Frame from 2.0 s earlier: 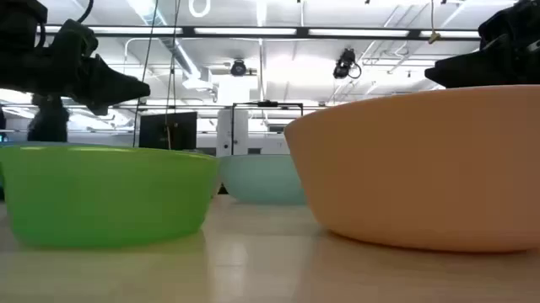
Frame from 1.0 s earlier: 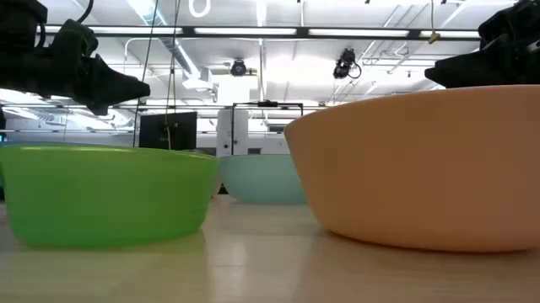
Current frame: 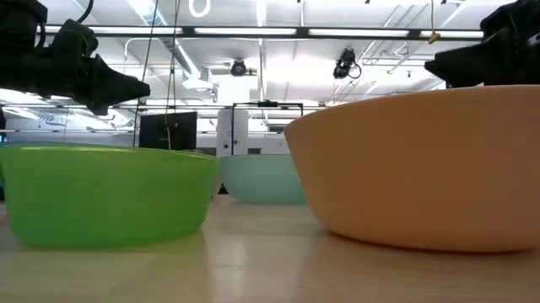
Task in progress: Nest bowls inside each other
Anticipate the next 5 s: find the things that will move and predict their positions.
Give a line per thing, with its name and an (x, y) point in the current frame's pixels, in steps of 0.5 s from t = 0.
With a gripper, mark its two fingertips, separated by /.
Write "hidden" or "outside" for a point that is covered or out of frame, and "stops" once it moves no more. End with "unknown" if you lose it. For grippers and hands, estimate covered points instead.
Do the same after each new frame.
robot's left gripper: (149, 91)/(148, 88) (149, 74)/(149, 70) (143, 36)/(142, 29) (138, 30)/(137, 22) (149, 68)/(149, 67) (118, 124)/(117, 124) (96, 140)/(82, 140) (99, 148)/(89, 148) (108, 137)/(98, 137) outside outside
robot's right gripper: (434, 58)/(427, 64) (445, 3)/(436, 13) outside (368, 40)/(368, 46) (319, 41)/(322, 42) (329, 37)/(331, 39) (335, 36)/(338, 41) (340, 34)/(343, 40) (339, 31)/(341, 37) outside outside

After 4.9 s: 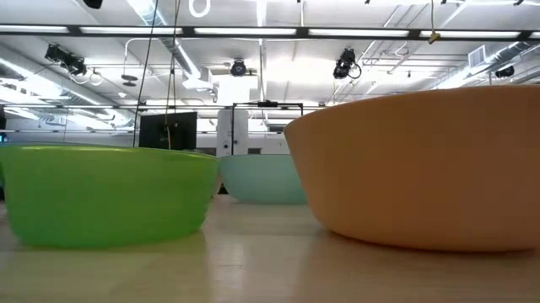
light blue bowl: (61, 178) (61, 178) (61, 178) (61, 178) (61, 178) (61, 178) (63, 175) (64, 173) (68, 168) (96, 156) (186, 150)
robot's left gripper: outside outside outside outside (128, 3)/outside stops
robot's right gripper: outside outside (240, 18)/(244, 32) (176, 94)/(185, 102) (152, 123)/(165, 131) (161, 135)/(175, 141) (155, 133)/(171, 142) (150, 134)/(166, 144) (145, 160)/(159, 167) (154, 159)/(154, 159) (248, 107)/(248, 107)

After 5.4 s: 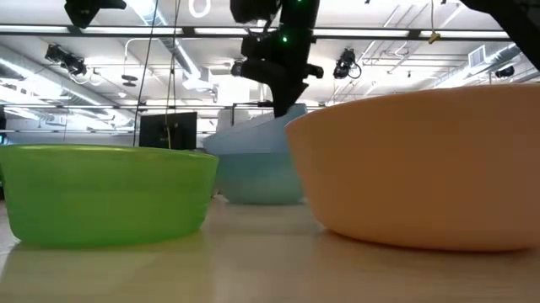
light blue bowl: (259, 145) (262, 167) (262, 167) (254, 163) stops
beige bowl: (182, 178) hidden hidden hidden hidden hidden hidden hidden hidden hidden (206, 134)
robot's left gripper: (126, 7)/outside (126, 7)/outside (126, 7)/outside (125, 9)/outside (125, 9)/outside (144, 12)/(143, 2) (158, 128)/(151, 130) (154, 155)/(145, 158) (159, 167)/(150, 170) (164, 180)/(164, 180) (210, 112)/(209, 112)
robot's right gripper: (278, 121)/(278, 121) (281, 139)/(290, 137) (284, 102)/(296, 100) (308, 146)/(318, 142) (296, 138)/(304, 135) outside outside outside outside outside outside

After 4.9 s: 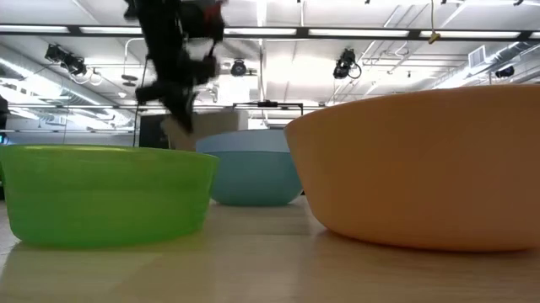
beige bowl: (202, 136) (222, 128) (242, 120) (247, 131) (249, 147) (249, 147) (249, 147) (249, 147) (249, 147) (249, 148) (250, 153)
orange bowl: (442, 168) (442, 168) (442, 168) (442, 168) (442, 168) (442, 168) (442, 168) (442, 168) (455, 169) (464, 163) (320, 129)
robot's left gripper: (194, 130)/(193, 130) (233, 93)/(233, 93) (233, 115)/(231, 115) (231, 116)/(225, 115) (238, 39)/(234, 33) (197, 12)/(194, 6) (169, 9)/(165, 1) (158, 12)/(155, 4) (159, 12)/(156, 4) (161, 13)/(158, 6) (164, 13)/(162, 8)
robot's right gripper: outside (384, 8)/(390, 12) (386, 14)/(392, 17) (389, 16)/(395, 20) (412, 43)/(417, 51) (405, 91)/(412, 100) (404, 72)/(408, 84) (452, 82)/(455, 98) (478, 185)/(479, 191) (449, 135)/(449, 135) (275, 77)/(275, 78)

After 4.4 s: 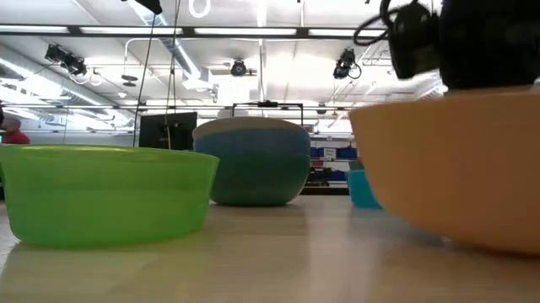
orange bowl: (493, 170) (349, 135) (236, 114) (247, 143) (250, 149) stops
dark grey-green bowl: (391, 178) (391, 178) (391, 178) (391, 178) (391, 178) (391, 178) (389, 178) (389, 178) (352, 167) (306, 155) (260, 142)
robot's left gripper: (161, 13)/(158, 6) (164, 13)/(162, 8) (163, 14)/(161, 9) (160, 17)/(158, 11) (158, 18)/(156, 13) (147, 51)/(145, 49) (147, 60)/(145, 58) (149, 59)/(147, 57) (150, 58)/(148, 56) (146, 59)/(143, 55) (53, 54)/(40, 39)
robot's right gripper: (464, 162)/(464, 162) (289, 69)/(289, 69) (257, 126)/(257, 127) (301, 111)/(309, 115) (358, 133)/(366, 131) (365, 166)/(374, 164) (351, 155)/(360, 153) (356, 164)/(366, 163) (353, 164)/(353, 164) (256, 68)/(256, 68) (249, 60)/(255, 70)

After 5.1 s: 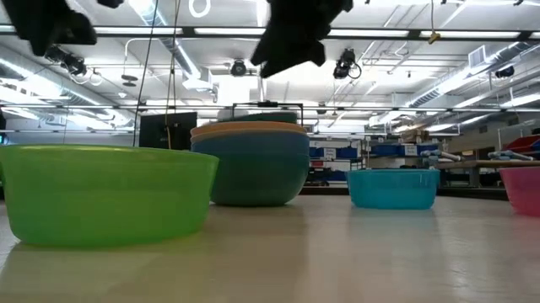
robot's left gripper: (37, 55)/(21, 40) outside outside outside outside (220, 67)/(220, 67) (242, 112)/(243, 110) (242, 68)/(243, 62) (177, 65)/(172, 60) (136, 53)/(127, 44) (128, 52)/(119, 42)
robot's right gripper: (254, 61)/(261, 73) (327, 6)/(333, 16) outside/(370, 11) (367, 3)/(372, 16) (367, 3)/(372, 16) (355, 24)/(361, 32) (359, 40)/(365, 48) (392, 130)/(393, 135) (401, 161)/(395, 162) (405, 172)/(399, 172) (394, 163)/(389, 166)

